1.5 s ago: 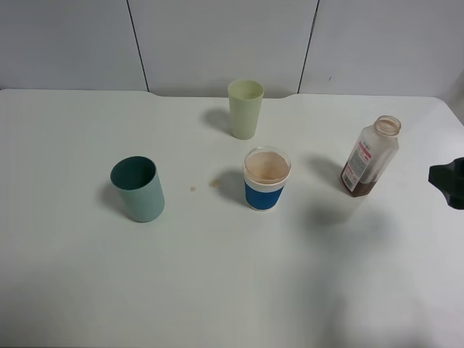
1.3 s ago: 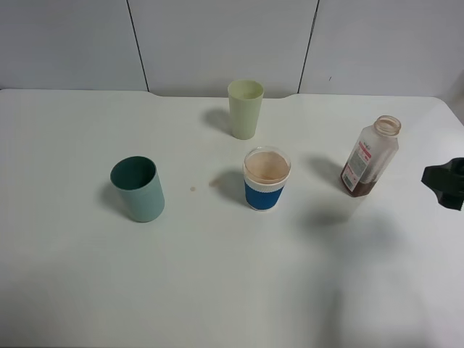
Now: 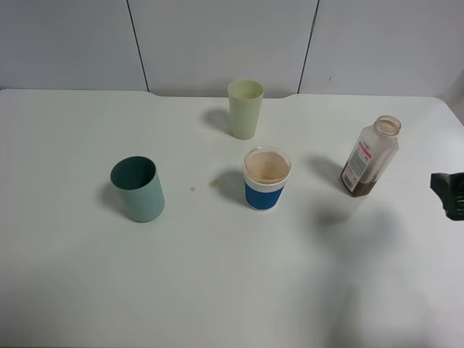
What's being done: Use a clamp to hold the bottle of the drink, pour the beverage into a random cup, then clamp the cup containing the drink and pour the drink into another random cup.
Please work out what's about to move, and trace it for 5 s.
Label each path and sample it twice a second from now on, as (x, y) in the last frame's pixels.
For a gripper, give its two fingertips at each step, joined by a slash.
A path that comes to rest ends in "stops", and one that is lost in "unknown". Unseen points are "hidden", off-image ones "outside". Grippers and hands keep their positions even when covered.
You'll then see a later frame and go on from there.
clear plastic drink bottle: (370, 157) (370, 157) (370, 157) (370, 157) (370, 157) (370, 157) (370, 157) (370, 157) (370, 157) (368, 155) (364, 139)
black robot gripper: (432, 180)/(463, 178) (397, 212)/(460, 197) (368, 212)/(431, 187) (368, 203)/(429, 177) (379, 186)/(439, 164) (380, 185)/(436, 166) (366, 190)/(416, 174) (353, 175)/(404, 164) (344, 188)/(389, 179) (334, 177)/(371, 176) (336, 160)/(372, 160)

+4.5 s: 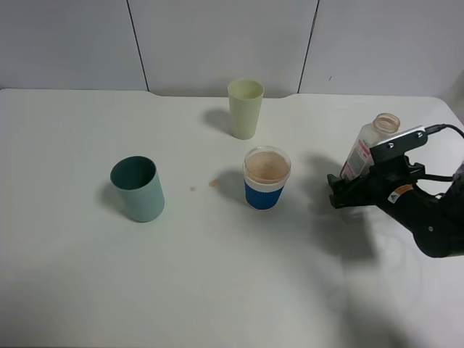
clear plastic drink bottle: (368, 155) (364, 139) (360, 123) (382, 84) (386, 80) (361, 81) (334, 67) (333, 65) (335, 71) (337, 77) (325, 85)
black robot gripper: (334, 178)/(371, 176) (336, 160)/(372, 160) (338, 143)/(372, 144) (349, 107)/(387, 110) (355, 109)/(393, 112) (336, 117)/(374, 116) (318, 108)/(354, 98) (323, 107)/(356, 93) (334, 110)/(362, 91) (345, 113)/(367, 89) (331, 120)/(355, 95)

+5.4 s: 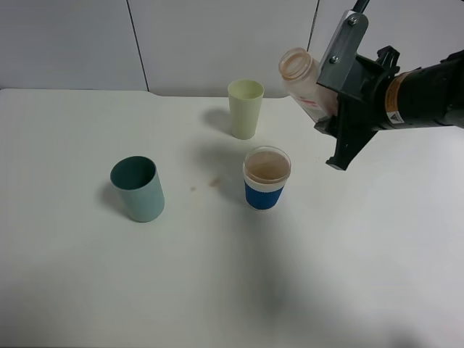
clear plastic drink bottle: (314, 92) (306, 108) (323, 117) (323, 119) (322, 121) (319, 127) (315, 133) (309, 117) stops
black robot gripper: (319, 127)/(344, 102) (311, 139)/(335, 113) (334, 141)/(349, 111) (335, 143)/(346, 109) (336, 144)/(342, 107) (336, 148)/(338, 110) (335, 153)/(335, 115) (329, 135)/(328, 97) (332, 135)/(328, 98) (335, 135)/(326, 97) (333, 132)/(322, 95)

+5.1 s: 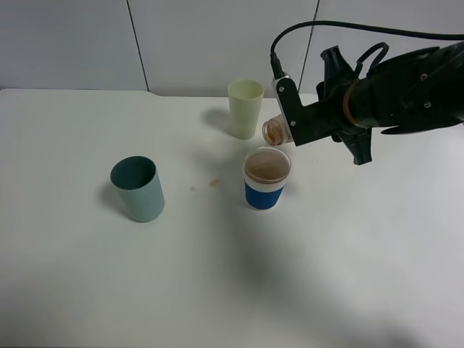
clear plastic drink bottle: (306, 119) (307, 120) (308, 120) (312, 119) (315, 117) (314, 115) (311, 114) (304, 111) (298, 109) (297, 105) (297, 101)
black robot gripper: (333, 131)/(320, 95) (334, 131)/(321, 95) (336, 131)/(322, 94) (342, 128)/(325, 92) (344, 124)/(327, 90) (344, 121)/(326, 87) (342, 117)/(322, 85) (336, 114)/(315, 82) (330, 111)/(309, 78) (330, 108)/(309, 75) (330, 108)/(312, 73)

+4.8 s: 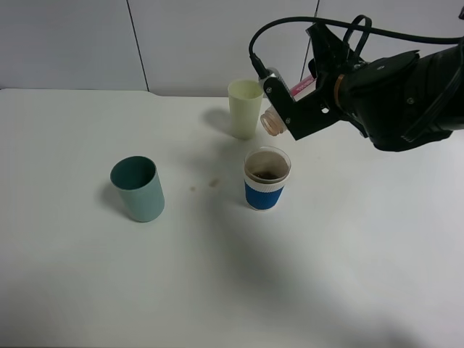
clear plastic drink bottle: (298, 104) (297, 99) (297, 97) (297, 94) (309, 77) (312, 73) (326, 89) (354, 92) (372, 88) (364, 112) (355, 133)
black robot gripper: (331, 107)/(310, 74) (327, 110)/(314, 75) (317, 119)/(321, 87) (306, 129)/(327, 100) (310, 118)/(338, 97) (306, 116)/(339, 102) (311, 128)/(347, 119) (332, 127)/(369, 124) (346, 118)/(384, 119) (341, 136)/(376, 137) (335, 154)/(368, 154)

